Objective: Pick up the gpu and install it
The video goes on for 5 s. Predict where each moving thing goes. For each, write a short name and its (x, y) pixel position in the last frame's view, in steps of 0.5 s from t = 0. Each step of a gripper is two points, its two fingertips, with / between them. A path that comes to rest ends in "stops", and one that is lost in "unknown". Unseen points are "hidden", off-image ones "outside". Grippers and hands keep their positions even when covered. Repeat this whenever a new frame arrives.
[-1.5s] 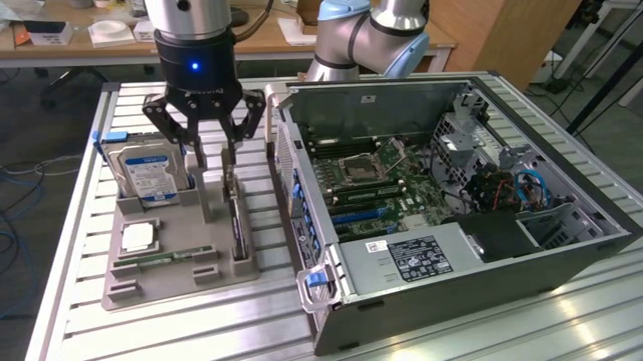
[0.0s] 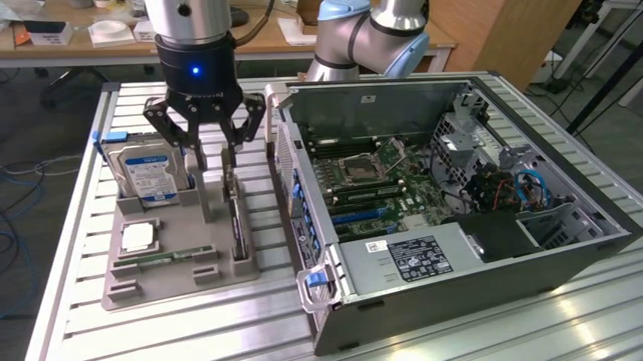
gripper: (232, 165)/(204, 167) (232, 166)/(204, 168) (232, 167)/(204, 169) (232, 167)/(204, 169) (232, 168)/(204, 170) (232, 168)/(204, 171) (233, 169)/(204, 171) (233, 170)/(205, 172) (235, 170)/(207, 173) (242, 172)/(215, 174) (245, 175)/(217, 177)

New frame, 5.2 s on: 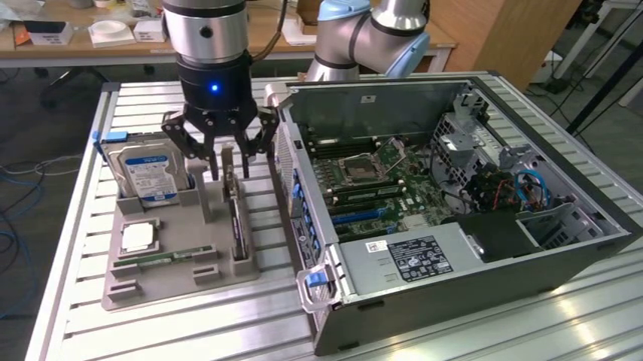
gripper: (245, 175)/(217, 178) (245, 176)/(217, 179) (245, 177)/(218, 179) (245, 177)/(218, 179) (245, 178)/(218, 180) (245, 181)/(218, 184) (246, 185)/(219, 187) (246, 187)/(219, 190) (246, 189)/(220, 192) stops

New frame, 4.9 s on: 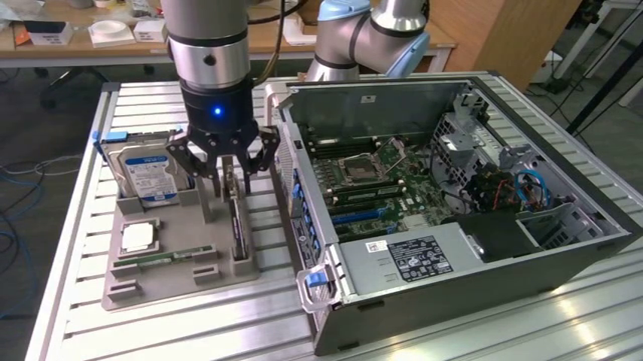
gripper: (247, 192)/(220, 195) (247, 193)/(220, 196) (247, 194)/(220, 197) (247, 196)/(220, 198) (247, 197)/(221, 200) (247, 201)/(221, 203) (247, 204)/(221, 206) (247, 207)/(221, 210) stops

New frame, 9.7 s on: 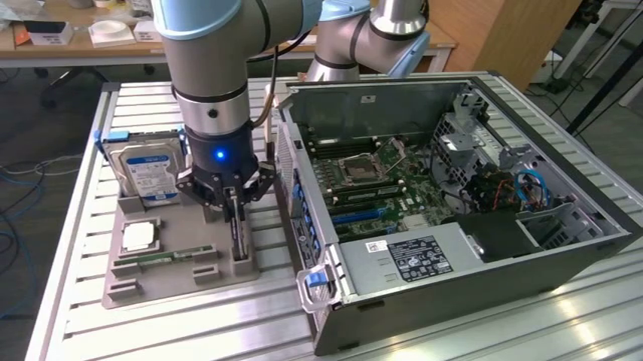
graphics card: (235, 209) (234, 206) (234, 203) (233, 200) (231, 192) (230, 183) (228, 172) (227, 159) (225, 149) (224, 141) (223, 132)
gripper: (240, 218)/(230, 219) (241, 218)/(230, 219) (240, 213)/(229, 214) (239, 204)/(227, 205) (238, 194)/(226, 195) (237, 184)/(225, 185) (236, 172)/(223, 174) (234, 160)/(221, 161) (233, 147)/(219, 148) (232, 132)/(217, 133) (232, 130)/(218, 131)

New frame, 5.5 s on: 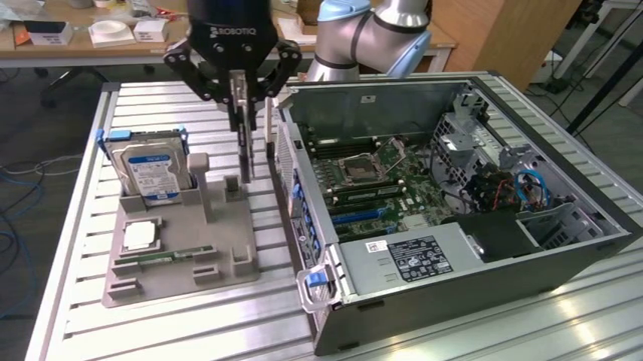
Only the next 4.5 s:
graphics card: (243, 130) (263, 128) (282, 127) (300, 125) (318, 124) (335, 122) (352, 121) (368, 120) (383, 119) (392, 118)
gripper: (251, 128)/(237, 129) (270, 127)/(256, 127) (288, 125)/(275, 126) (305, 122)/(292, 123) (322, 121)/(310, 122) (339, 120)/(327, 120) (355, 118)/(343, 119) (371, 117)/(360, 117) (387, 115)/(375, 116) (402, 114)/(391, 115)

